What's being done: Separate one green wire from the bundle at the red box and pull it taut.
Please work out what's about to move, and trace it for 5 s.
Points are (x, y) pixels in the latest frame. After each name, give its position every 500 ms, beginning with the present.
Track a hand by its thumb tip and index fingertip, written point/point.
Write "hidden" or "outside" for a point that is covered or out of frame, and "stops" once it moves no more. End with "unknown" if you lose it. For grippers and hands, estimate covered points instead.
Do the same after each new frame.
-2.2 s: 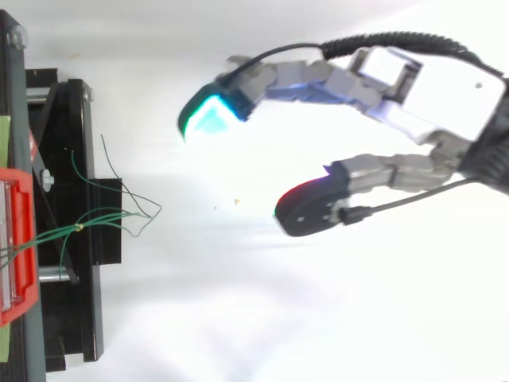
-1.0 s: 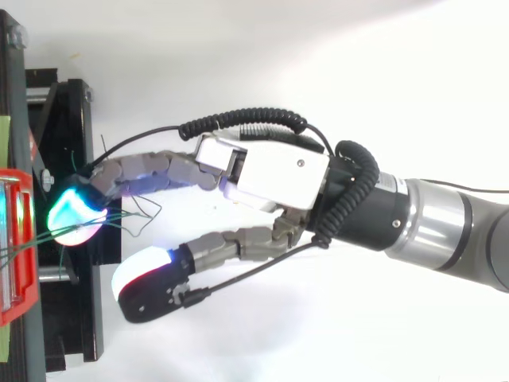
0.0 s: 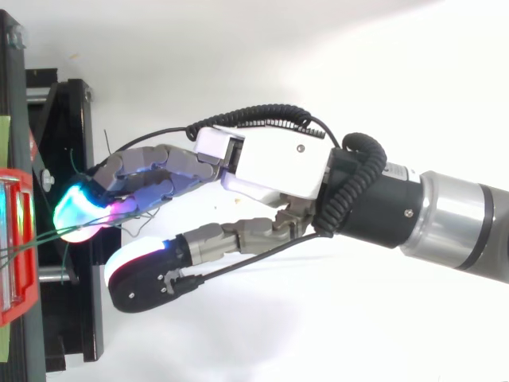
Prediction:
green wire: (90, 218) (91, 221) (92, 226) (100, 244) (113, 249) (121, 244) (120, 224) (117, 222) (121, 242) (125, 250) (131, 252)
green wire: (79, 226) (79, 229) (80, 234) (88, 251) (101, 255) (111, 249) (108, 232) (104, 230) (111, 248) (117, 256) (124, 256)
green wire: (85, 219) (86, 222) (87, 228) (95, 247) (105, 251) (112, 246) (110, 227) (107, 226) (111, 245) (114, 254) (116, 258)
robot hand: (107, 277)/(71, 240) (111, 275)/(76, 234) (99, 294)/(58, 245) (102, 324)/(62, 274) (107, 331)/(78, 287) (104, 314)/(94, 285) (115, 270)/(110, 253) (118, 265)/(108, 246) (113, 290)/(102, 269) (112, 284)/(111, 276) (132, 281)/(131, 274)

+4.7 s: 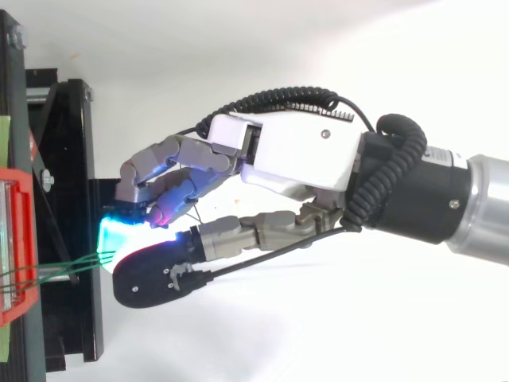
green wire: (125, 250) (135, 253) (138, 255) (140, 256) (141, 261) (142, 270) (144, 279) (146, 287) (147, 291) stops
green wire: (118, 255) (127, 257) (132, 259) (134, 260) (135, 265) (138, 272) (140, 279) (143, 287) (144, 291) (145, 293) (146, 295)
green wire: (114, 255) (118, 260) (119, 262) (120, 264) (114, 286) (110, 296) (111, 290) (112, 285) (109, 285) (102, 289) (97, 293)
robot hand: (112, 274)/(116, 273) (145, 286)/(141, 275) (157, 274)/(160, 268) (164, 273)/(169, 263) (179, 291)/(178, 271) (189, 306)/(186, 283) (196, 320)/(190, 294) (202, 334)/(195, 306) (202, 337)/(197, 312) (197, 332)/(197, 312) (193, 327)/(197, 313)

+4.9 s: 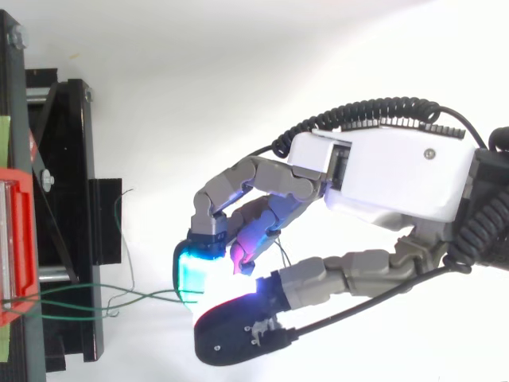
green wire: (148, 294) (148, 295) (148, 296) (148, 296) (150, 296) (152, 295) (150, 281) (144, 253) (140, 230) (139, 217) (139, 258)
green wire: (146, 294) (146, 297) (147, 299) (148, 301) (149, 302) (150, 298) (148, 281) (139, 254) (132, 233) (127, 223) (129, 264)
green wire: (97, 293) (98, 294) (98, 295) (99, 295) (100, 296) (99, 297) (101, 291) (101, 285) (103, 274) (107, 256) (105, 272)
robot hand: (194, 328)/(197, 313) (191, 322)/(198, 313) (188, 315)/(199, 313) (189, 315)/(201, 313) (202, 326)/(206, 313) (208, 319)/(214, 308) (215, 294)/(221, 287) (215, 251)/(219, 248) (222, 220)/(225, 219) (239, 210)/(241, 207) (226, 267)/(222, 261)

